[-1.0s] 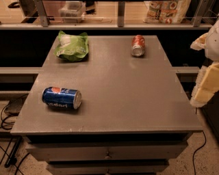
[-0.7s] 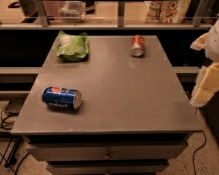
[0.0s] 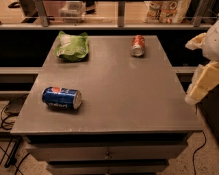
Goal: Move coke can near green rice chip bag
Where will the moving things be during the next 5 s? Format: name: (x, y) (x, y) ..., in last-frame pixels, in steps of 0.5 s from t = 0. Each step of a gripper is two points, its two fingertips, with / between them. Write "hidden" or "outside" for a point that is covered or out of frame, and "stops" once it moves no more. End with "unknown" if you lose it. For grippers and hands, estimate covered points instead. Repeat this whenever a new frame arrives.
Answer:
red coke can: (138, 45) (138, 45) (138, 45) (138, 45) (138, 45) (138, 45) (138, 45) (138, 45) (138, 45) (133, 45) (127, 42)
white robot gripper with yellow fingers: (189, 101)/(187, 46) (170, 87)/(177, 41) (162, 78)/(171, 36) (158, 71)/(177, 36) (152, 59)/(176, 32) (148, 56)/(173, 36) (141, 56)/(165, 37) (132, 55)/(153, 39) (124, 54)/(141, 40) (124, 52)/(136, 40) (121, 48)/(131, 38)

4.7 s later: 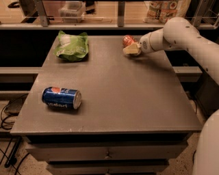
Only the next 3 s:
red coke can: (132, 45) (124, 41) (116, 36) (106, 39) (99, 47) (98, 49) (96, 52)
white robot gripper with yellow fingers: (125, 51)/(135, 40) (120, 46)/(129, 37) (115, 42)/(123, 33) (106, 45)/(114, 35) (99, 53)/(107, 42) (97, 58)/(108, 44) (95, 64)/(108, 47)

